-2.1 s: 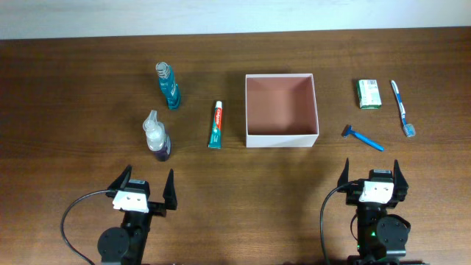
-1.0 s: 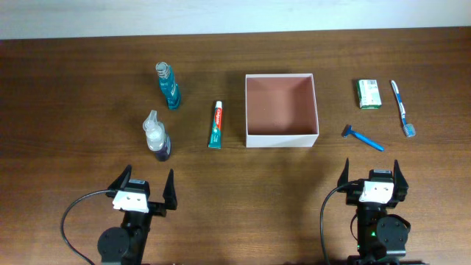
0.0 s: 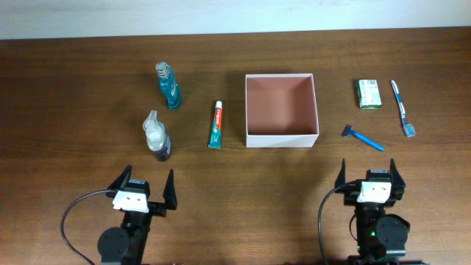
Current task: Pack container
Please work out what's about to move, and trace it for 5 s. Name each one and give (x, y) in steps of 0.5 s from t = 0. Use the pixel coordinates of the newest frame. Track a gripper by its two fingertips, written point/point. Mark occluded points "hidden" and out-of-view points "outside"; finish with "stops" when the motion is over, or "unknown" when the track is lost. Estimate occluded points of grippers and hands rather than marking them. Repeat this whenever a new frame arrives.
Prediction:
robot's left gripper: (131, 167)/(170, 171) (131, 167)/(170, 171) (131, 167)/(170, 171) (131, 167)/(170, 171) (117, 158)/(161, 162) (91, 138)/(148, 146) (104, 28)/(164, 64) outside/(168, 30) (140, 36)/(180, 53) (132, 51)/(170, 53) (139, 72)/(173, 70)

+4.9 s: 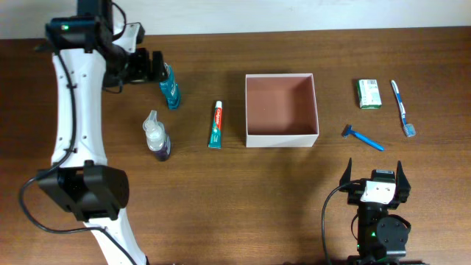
robot's left gripper: (133, 80)/(168, 76) (149, 59)/(184, 63) (150, 75)/(184, 78) (154, 73)/(186, 76) (154, 70)/(186, 73) (152, 73)/(184, 76) (152, 75)/(184, 77) (156, 78)/(187, 81) (154, 79)/(186, 81) (154, 76)/(185, 78) (154, 72)/(184, 74)

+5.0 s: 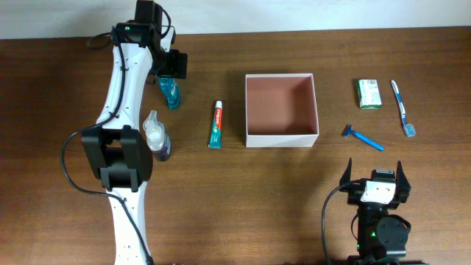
teal mouthwash bottle: (169, 86) (169, 86) (169, 86) (169, 86) (173, 64) (188, 40) (221, 52) (249, 74) (259, 86) (257, 89) (255, 93)
robot's left gripper: (154, 72)/(184, 74) (158, 75)/(180, 76) (161, 76)/(176, 77) (162, 79)/(175, 79) (162, 77)/(174, 77) (176, 25)/(189, 26) (256, 38)/(269, 44) (262, 60)/(275, 65) (257, 72)/(269, 76) (249, 78)/(262, 79) (249, 82)/(262, 83)

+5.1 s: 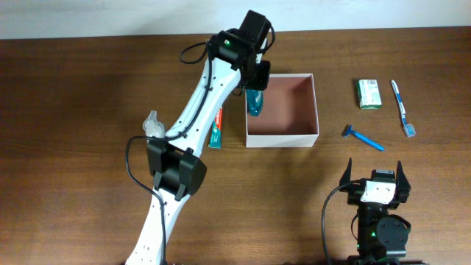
robot's left gripper: (251, 81)/(263, 83) (248, 75)/(261, 77) (248, 74)/(261, 76) (248, 78)/(260, 80) (248, 80)/(260, 81) (249, 78)/(261, 80) (248, 77)/(262, 79) (248, 75)/(265, 76) (250, 53)/(272, 56) (192, 40)/(231, 42) (112, 34)/(157, 27)

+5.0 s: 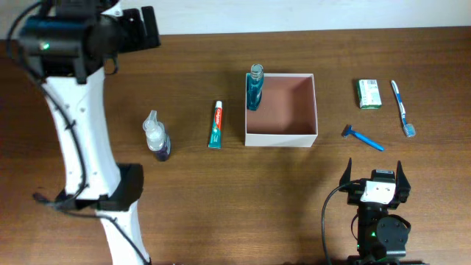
robot's left gripper: (112, 34)/(157, 27) (100, 82)/(143, 74) (118, 121)/(157, 115) (127, 126)/(163, 122) (132, 129)/(165, 126) (141, 131)/(166, 128) (147, 134)/(172, 132) (148, 135)/(169, 133) (144, 130)/(166, 129) stops

